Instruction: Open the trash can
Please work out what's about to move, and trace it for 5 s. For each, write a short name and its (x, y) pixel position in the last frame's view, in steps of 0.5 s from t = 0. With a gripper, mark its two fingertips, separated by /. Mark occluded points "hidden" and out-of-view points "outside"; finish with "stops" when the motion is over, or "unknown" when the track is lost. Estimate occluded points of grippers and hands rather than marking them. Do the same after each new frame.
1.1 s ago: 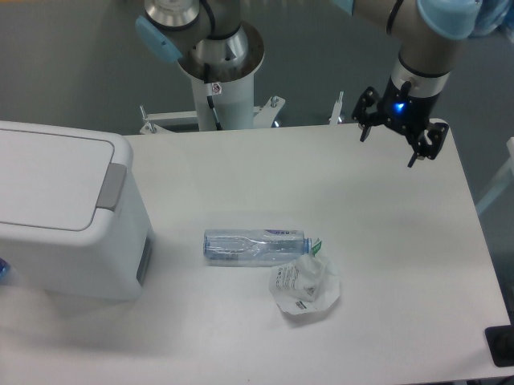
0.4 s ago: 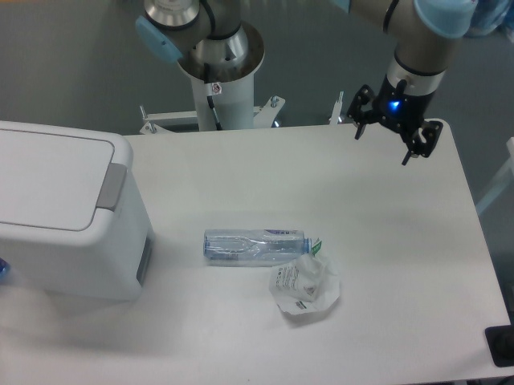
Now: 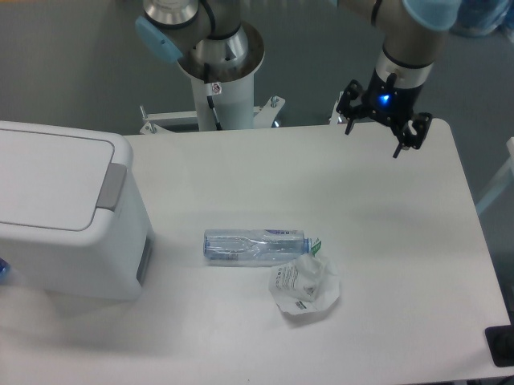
gripper: (394, 152)/(350, 131) (381, 155)/(334, 137) (335, 161)/(283, 145) (279, 180)/(225, 165) (231, 205)/(174, 192) (193, 204)/(133, 192) (190, 198)/(131, 187) (172, 198)/(113, 185) (172, 193)/(114, 180) (176, 197)/(118, 185) (177, 198)/(119, 186)

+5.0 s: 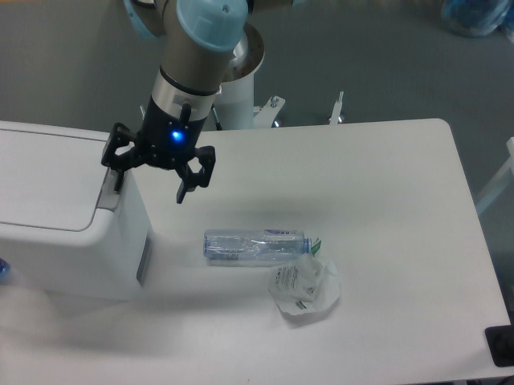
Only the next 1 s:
gripper: (177, 198)/(119, 186) (178, 201)/(121, 189) (225, 194)/(163, 186)

